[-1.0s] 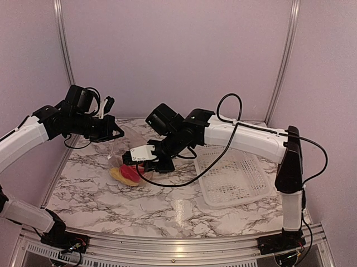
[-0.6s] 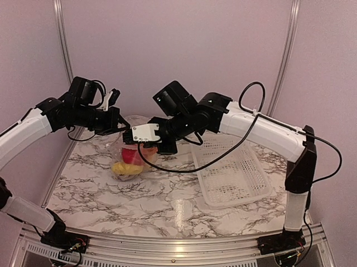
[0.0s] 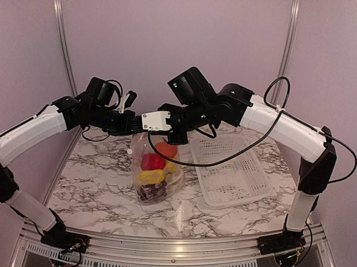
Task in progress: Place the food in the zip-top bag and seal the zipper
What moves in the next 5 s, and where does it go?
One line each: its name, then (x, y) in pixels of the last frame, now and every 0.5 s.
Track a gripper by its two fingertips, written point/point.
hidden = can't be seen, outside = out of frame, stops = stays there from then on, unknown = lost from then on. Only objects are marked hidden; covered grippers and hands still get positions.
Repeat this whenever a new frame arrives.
clear zip-top bag of toy food: (157, 167) (155, 163) (140, 156) (142, 159) (144, 155) (145, 155) (146, 156) (143, 155) (141, 162) (142, 166) (142, 167)
robot's left gripper: (142, 130)/(143, 129) (143, 126)/(143, 126) (139, 117)/(145, 116) (96, 128)/(105, 131) (102, 147)/(110, 153) (118, 144)/(124, 151) (123, 144)/(124, 147) (122, 137)/(122, 137) (123, 140)/(123, 140) (119, 145)/(119, 146) (119, 147)/(119, 147)
robot's right gripper: (152, 134)/(152, 134) (154, 156)/(150, 138) (140, 155)/(140, 155) (140, 152)/(140, 152) (147, 141)/(147, 141) (148, 142)/(148, 142) (149, 140)/(149, 140) (147, 141)/(146, 134) (130, 130)/(130, 117) (119, 152)/(117, 139) (115, 150)/(115, 140)

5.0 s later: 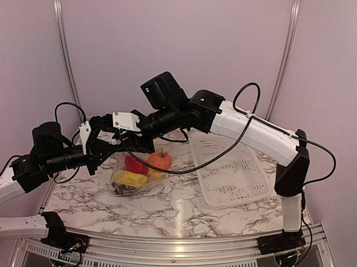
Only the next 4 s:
clear zip-top bag of toy food: (142, 167) (142, 167) (141, 167) (139, 164) (138, 162) (142, 158) (145, 127) (148, 158) (150, 174)
robot's left gripper: (119, 147)/(119, 147) (118, 147)/(119, 148) (114, 148)/(114, 148) (109, 146)/(109, 146) (105, 146)/(105, 146) (112, 140)/(112, 140) (123, 107)/(123, 107) (110, 143)/(115, 149) (87, 135)/(99, 144)
robot's right gripper: (116, 151)/(115, 140) (115, 145)/(114, 142) (118, 144)/(118, 143) (153, 135)/(153, 133) (175, 131)/(175, 130) (180, 130)/(180, 129) (175, 104)/(175, 103) (175, 158)/(175, 153) (194, 154)/(193, 139)

